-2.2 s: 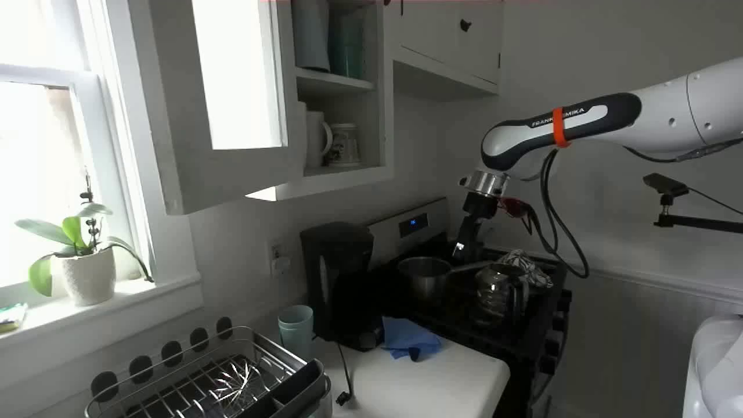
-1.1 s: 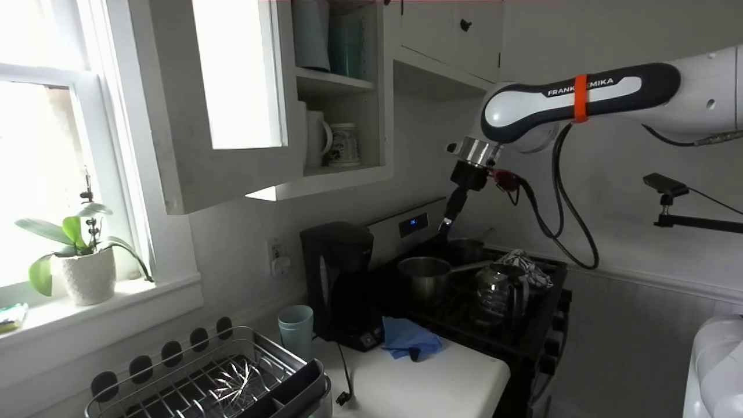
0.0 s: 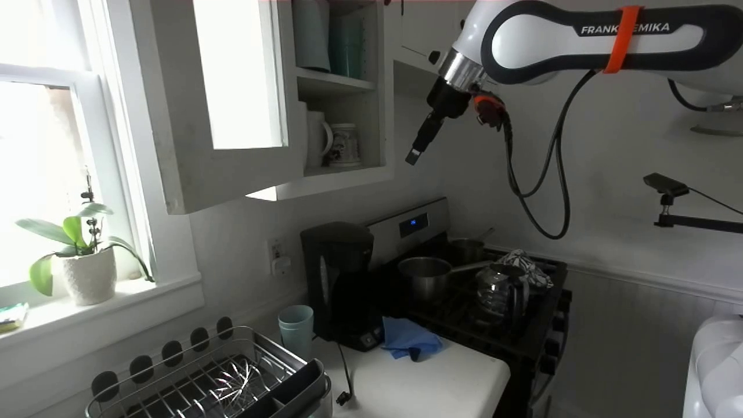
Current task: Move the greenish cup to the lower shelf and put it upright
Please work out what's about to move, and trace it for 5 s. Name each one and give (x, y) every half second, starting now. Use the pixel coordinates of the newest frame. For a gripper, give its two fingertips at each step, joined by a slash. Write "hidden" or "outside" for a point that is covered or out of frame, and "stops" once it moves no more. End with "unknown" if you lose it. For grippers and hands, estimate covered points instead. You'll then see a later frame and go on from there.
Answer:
gripper: (419, 148)/(410, 161) (418, 148)/(410, 161) (396, 118)/(384, 129) (373, 98)/(355, 105) (370, 77)/(351, 86) (358, 54)/(339, 64) (342, 39)/(319, 47) (330, 41)/(303, 44) (320, 35)/(291, 32) (313, 34)/(289, 30) (315, 31)/(291, 26)

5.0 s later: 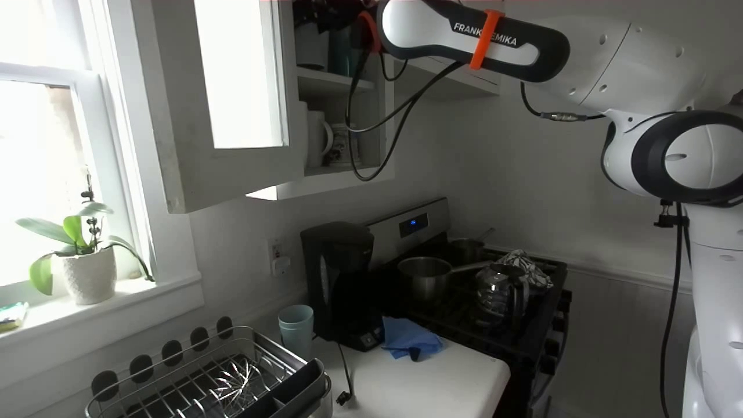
pale blue-green plastic cup: (310, 33) (317, 25) (330, 31) (332, 43) (336, 66) (341, 82) (347, 97) (354, 109) (358, 119) (354, 123) (352, 128)
gripper: (315, 31)/(291, 26) (329, 18)/(305, 14) (341, 23)/(319, 23) (340, 36)/(323, 39) (338, 55)/(328, 63) (339, 68)/(333, 80) (345, 86)/(344, 101) (356, 95)/(355, 111) (355, 107)/(356, 127) (351, 107)/(352, 128) (348, 113)/(351, 133)

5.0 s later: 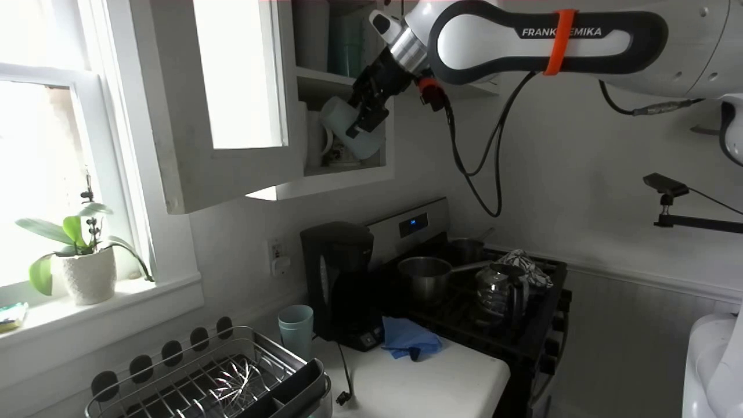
pale blue-green plastic cup: (352, 128) (347, 135) (344, 142) (340, 148) (337, 153) stops
gripper: (348, 113)/(351, 133) (340, 121)/(347, 143) (334, 124)/(343, 148) (332, 131)/(343, 155) (332, 127)/(346, 156) (334, 123)/(347, 153) (345, 114)/(351, 142) (358, 117)/(357, 142) (362, 124)/(358, 146) (366, 130)/(358, 146) (367, 136)/(358, 145)

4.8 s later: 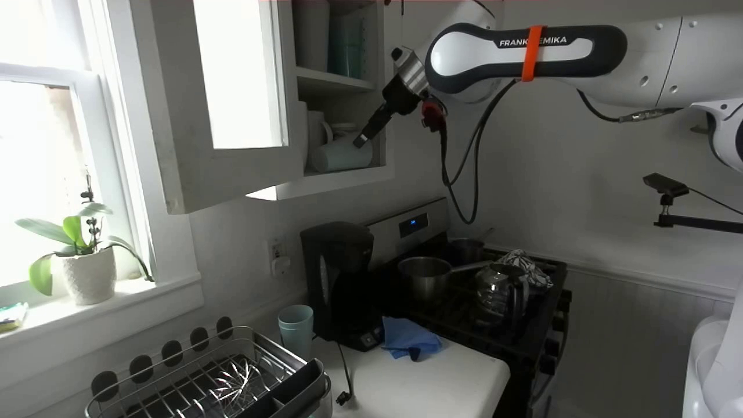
pale blue-green plastic cup: (340, 154) (340, 154) (340, 154) (341, 153) (343, 151) (345, 149) (353, 144) (355, 140) stops
gripper: (367, 133)/(358, 144) (367, 141)/(357, 147) (363, 145)/(353, 145) (359, 151)/(355, 151) (358, 152)/(357, 152) (364, 150)/(364, 150) (376, 146)/(376, 146) (379, 141)/(380, 142) (380, 136)/(381, 137) stops

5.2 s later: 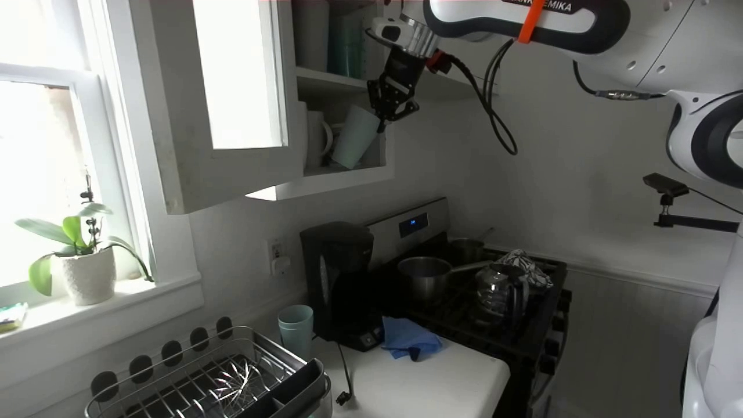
pale blue-green plastic cup: (355, 137) (354, 137) (344, 135) (336, 133) (335, 133) (337, 136) (337, 136) (337, 133) (341, 132) (340, 136) (338, 139)
gripper: (379, 131)/(381, 132) (370, 127)/(380, 134) (364, 129)/(367, 131) (356, 128)/(357, 129) (359, 129)/(361, 131) (352, 127)/(365, 133) (349, 128)/(357, 132) (356, 123)/(358, 124) (363, 125)/(365, 126) (360, 126)/(371, 130) (349, 113)/(376, 126)

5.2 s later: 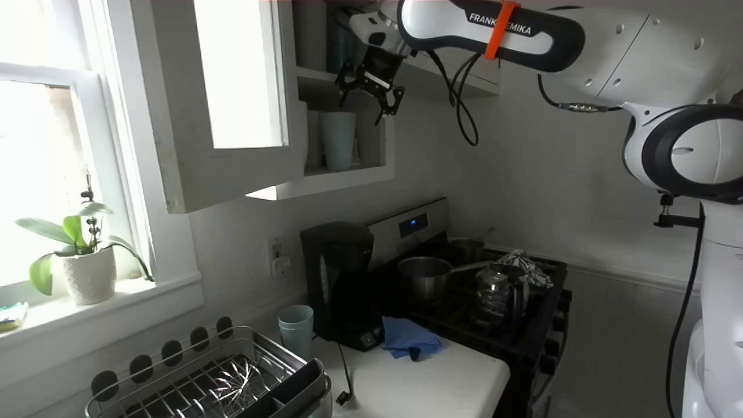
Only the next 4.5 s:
gripper: (345, 106)/(377, 123) (343, 100)/(371, 122) (343, 96)/(364, 120) (351, 87)/(364, 112) (354, 80)/(357, 103) (359, 79)/(356, 96) (374, 85)/(366, 98) (392, 101)/(381, 108) (406, 105)/(395, 110) (421, 109)/(412, 114)

